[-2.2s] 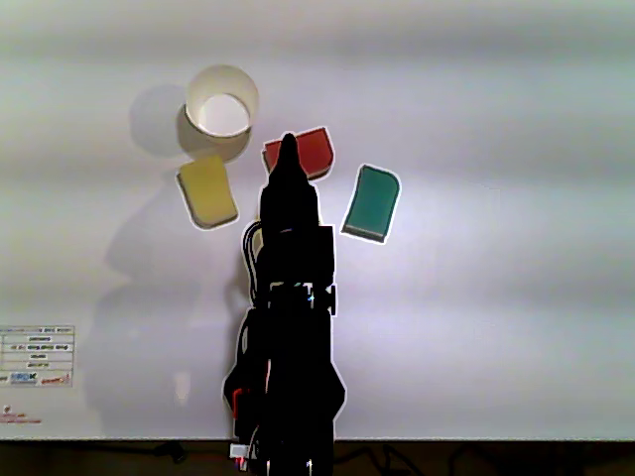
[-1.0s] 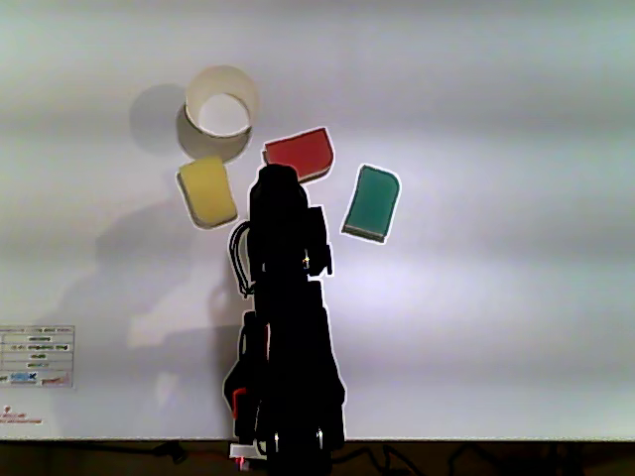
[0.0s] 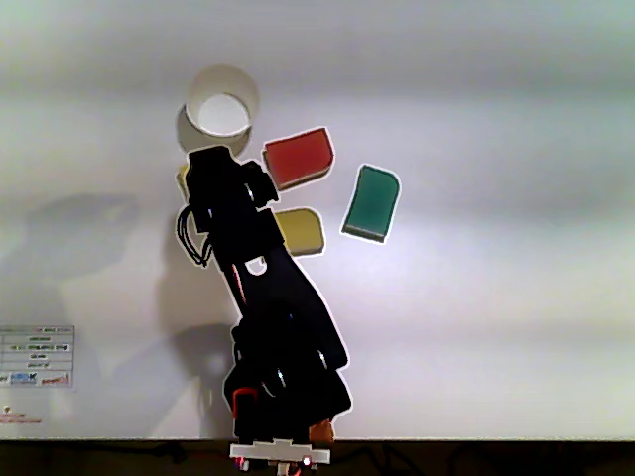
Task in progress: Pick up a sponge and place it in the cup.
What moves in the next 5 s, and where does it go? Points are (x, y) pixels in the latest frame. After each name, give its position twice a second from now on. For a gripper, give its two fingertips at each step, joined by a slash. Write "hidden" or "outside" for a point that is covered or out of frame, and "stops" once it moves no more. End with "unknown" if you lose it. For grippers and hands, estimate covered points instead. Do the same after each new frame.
black robot gripper: (215, 178)/(222, 177) (211, 171)/(219, 169) (218, 174)/(226, 171) (226, 182)/(235, 180) (217, 197)/(232, 192) (202, 201)/(226, 191) (186, 203)/(223, 185) (176, 209)/(222, 185) (178, 215)/(226, 189) (183, 222)/(230, 194) (188, 224)/(232, 197)

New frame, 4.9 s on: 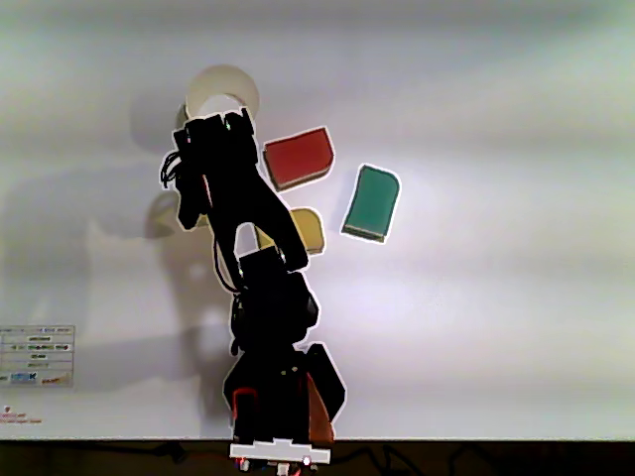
yellow sponge: (207, 190) (210, 188) (212, 185) (214, 182) (219, 176) (232, 161) (228, 141) (220, 104) (216, 82) (216, 84) (215, 89)
black robot gripper: (188, 227)/(233, 198) (190, 212)/(229, 189) (194, 201)/(228, 184) (197, 194)/(231, 181) (203, 184)/(236, 174) (217, 166)/(249, 157) (213, 143)/(245, 134) (207, 106)/(239, 98) (202, 85)/(234, 77) (202, 86)/(236, 78) (201, 90)/(238, 81)

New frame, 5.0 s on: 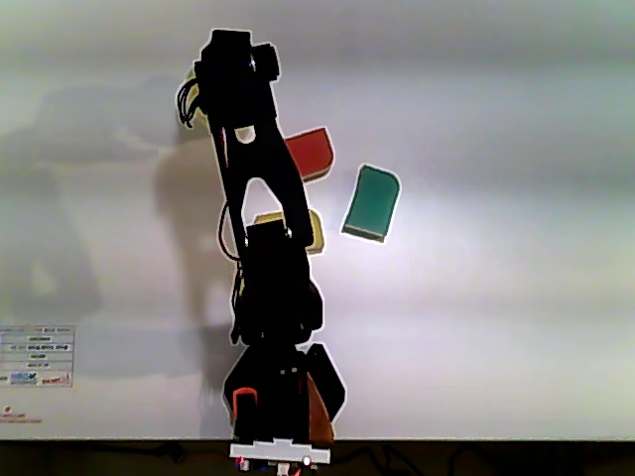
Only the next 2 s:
black robot gripper: (201, 90)/(238, 81) (199, 84)/(239, 75) (197, 70)/(229, 62) (206, 60)/(227, 54) (218, 59)/(233, 54)

